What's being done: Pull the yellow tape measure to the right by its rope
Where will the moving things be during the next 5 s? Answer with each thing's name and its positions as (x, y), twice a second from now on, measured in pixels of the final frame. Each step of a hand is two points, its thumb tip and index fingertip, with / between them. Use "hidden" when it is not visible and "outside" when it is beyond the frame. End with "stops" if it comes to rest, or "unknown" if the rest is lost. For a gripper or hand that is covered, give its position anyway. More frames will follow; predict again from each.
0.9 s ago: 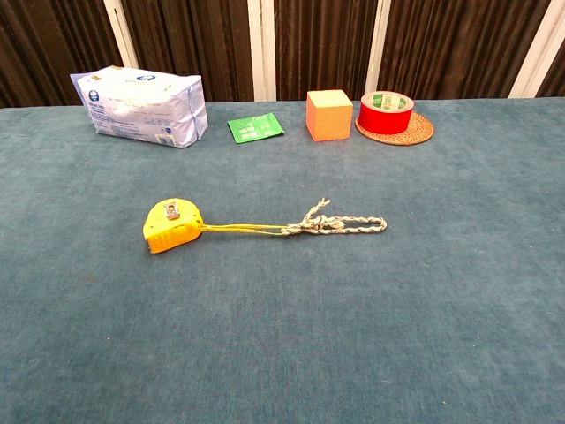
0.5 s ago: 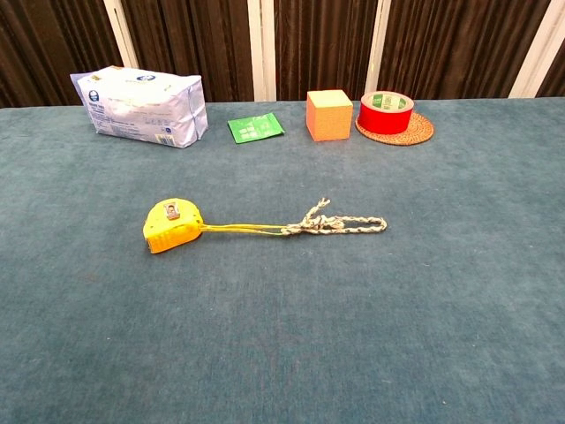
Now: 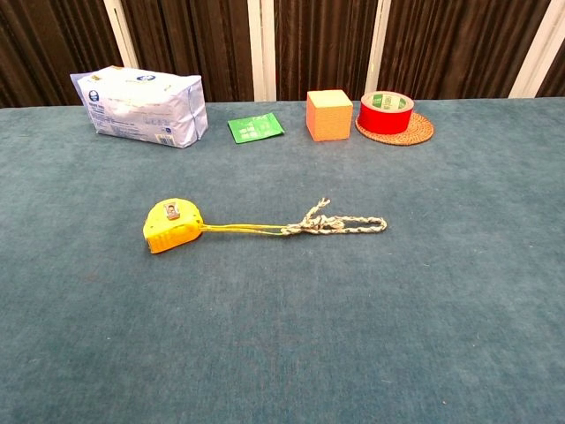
white and black robot hand: outside outside outside (497, 202)/(474, 157) (407, 217)/(393, 187) (379, 228)/(373, 211) (376, 232)/(374, 222) (380, 234)/(380, 225) stops

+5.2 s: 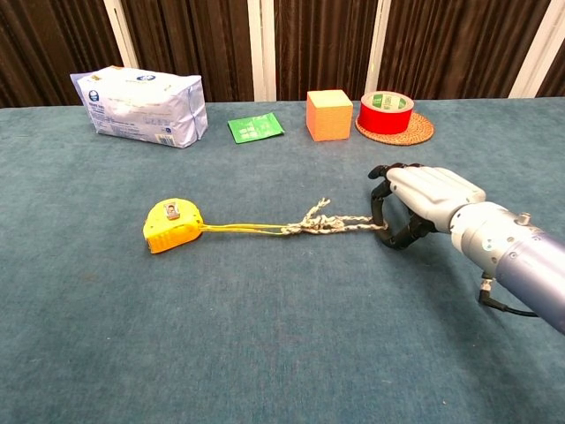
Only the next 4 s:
yellow tape measure: (173, 225) (193, 225) (254, 223) (341, 217) (432, 207) (513, 198) (521, 198) stops
knotted beige rope: (330, 222) (353, 206) (409, 187) (485, 162) (538, 146) hidden hidden hidden hidden
white and black robot hand: (379, 232)/(380, 227) (404, 209)/(406, 202) (461, 183)/(463, 177) (503, 164)/(505, 158) outside outside outside outside outside

